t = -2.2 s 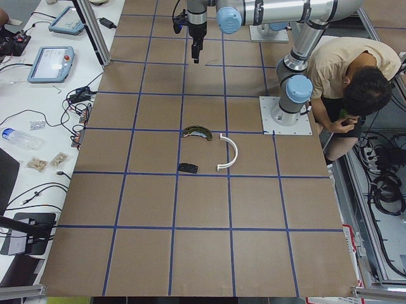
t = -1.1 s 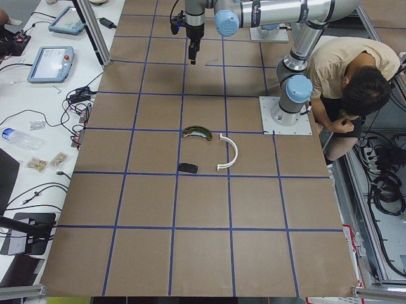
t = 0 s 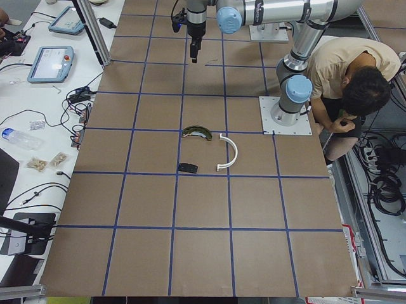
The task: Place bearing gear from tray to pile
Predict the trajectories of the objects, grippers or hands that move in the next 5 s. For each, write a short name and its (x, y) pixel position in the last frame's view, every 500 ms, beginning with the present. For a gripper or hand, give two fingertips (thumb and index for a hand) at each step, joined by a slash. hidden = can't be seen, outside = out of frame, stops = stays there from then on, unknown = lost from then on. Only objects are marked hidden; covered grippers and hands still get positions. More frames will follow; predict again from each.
small black bearing gear: hidden hidden hidden hidden hidden hidden hidden hidden (172, 30) (179, 45) (190, 72)
hand on the left: (347, 118)/(354, 125) (344, 132)/(348, 138) (341, 141)/(345, 146) stops
robot's right gripper: outside outside outside outside outside outside outside outside (171, 16)/(171, 14) (181, 53)/(181, 50) (192, 70)/(192, 67)

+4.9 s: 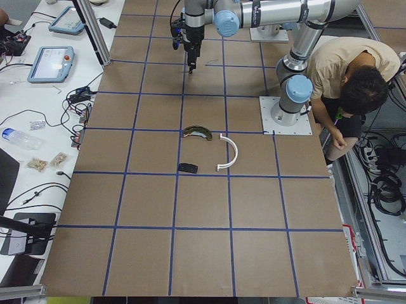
small black bearing gear: (190, 72) (190, 73) (190, 73) (190, 73) (190, 73) (190, 73) (188, 73) (180, 75) (172, 79) (171, 106) (178, 120)
robot's left gripper: (194, 69)/(197, 58) (191, 71)/(194, 59) (189, 67)/(191, 55) (187, 68)/(190, 57) (188, 74)/(191, 63) (189, 77)/(191, 68) (190, 75)/(191, 72) (185, 72)/(186, 70) (173, 81)/(173, 78) (172, 106)/(172, 102) (180, 129)/(181, 125)
robot's right gripper: (191, 69)/(191, 66) (183, 63)/(184, 54) (176, 30)/(174, 22) (182, 2)/outside outside outside outside outside outside outside outside

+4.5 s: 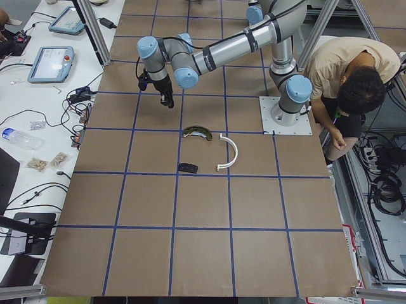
small black bearing gear: (171, 106) (178, 120) (185, 134) (192, 144) (196, 145) stops
small black bearing gear: hidden hidden hidden hidden (182, 5) (186, 29) (191, 53) (197, 60) (203, 67) (207, 72) (207, 72)
robot's left gripper: (172, 107)/(172, 103) (181, 129)/(181, 126) (188, 141)/(188, 137) (193, 146)/(193, 143) (196, 146)/(196, 142) (197, 148)/(197, 141) (192, 149)/(192, 134) (180, 133)/(180, 117) (173, 101)/(174, 87) (178, 81)/(179, 69) (187, 69)/(187, 58)
robot's right gripper: outside outside outside outside (179, 4)/(177, 2) (179, 29)/(177, 26) (190, 56)/(189, 53) (198, 71)/(198, 68) (189, 64)/(188, 56) (180, 20)/(179, 12) outside

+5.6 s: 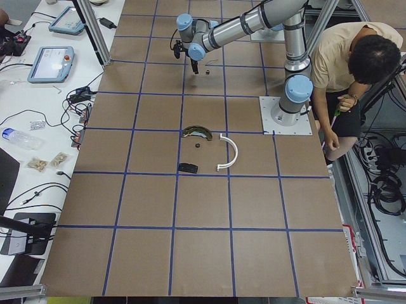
small black bearing gear: (207, 72) (207, 72) (207, 72) (207, 72) (206, 74) (195, 87) (185, 100) (178, 113) (185, 130) (192, 147) (194, 148)
long rod tool with green handle: (331, 126) (333, 123) (335, 116) (336, 109) (337, 104) (337, 104) (336, 104) (335, 104) stops
hand on the left: (337, 141)/(338, 148) (339, 112)/(338, 118) (342, 101)/(342, 109) (344, 92)/(348, 101) (346, 87)/(351, 97) (341, 97)/(342, 106) (336, 108)/(333, 116) (332, 117)/(326, 123) (332, 116)/(328, 122) stops
hand on the right: (339, 98)/(338, 107) (345, 90)/(343, 98) (347, 87)/(345, 95) (349, 85)/(346, 93) (350, 84)/(347, 92) (349, 84)/(345, 92) (347, 85)/(343, 92) (346, 84)/(340, 91) (343, 78)/(337, 83) (340, 71)/(334, 76) (341, 70)/(335, 75)
robot's left gripper: (197, 74)/(196, 63) (204, 75)/(203, 66) (206, 75)/(205, 67) (208, 76)/(207, 69) (208, 74)/(208, 71) (197, 71)/(197, 68) (179, 84)/(179, 80) (179, 117)/(179, 113) (187, 140)/(188, 135) (193, 149)/(194, 145) (196, 150)/(197, 146)

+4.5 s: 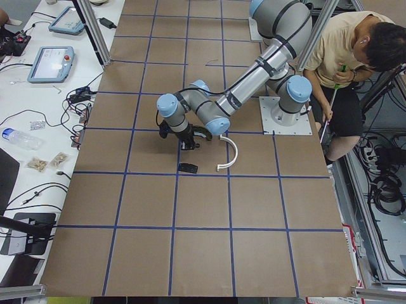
long rod tool with green handle: (332, 103) (332, 104) (332, 104) (332, 105) (333, 105) (333, 105) (333, 105) (333, 107) (332, 109) (333, 112) (333, 115)
robot's left gripper: (193, 149)/(194, 145) (196, 150)/(197, 146) (197, 151)/(198, 147) (198, 151)/(198, 147) (197, 151)/(198, 147) (195, 151)/(196, 143) (183, 140)/(185, 126) (170, 103)/(172, 88) (173, 71)/(175, 58) (180, 59)/(184, 46) (189, 60)/(192, 47)

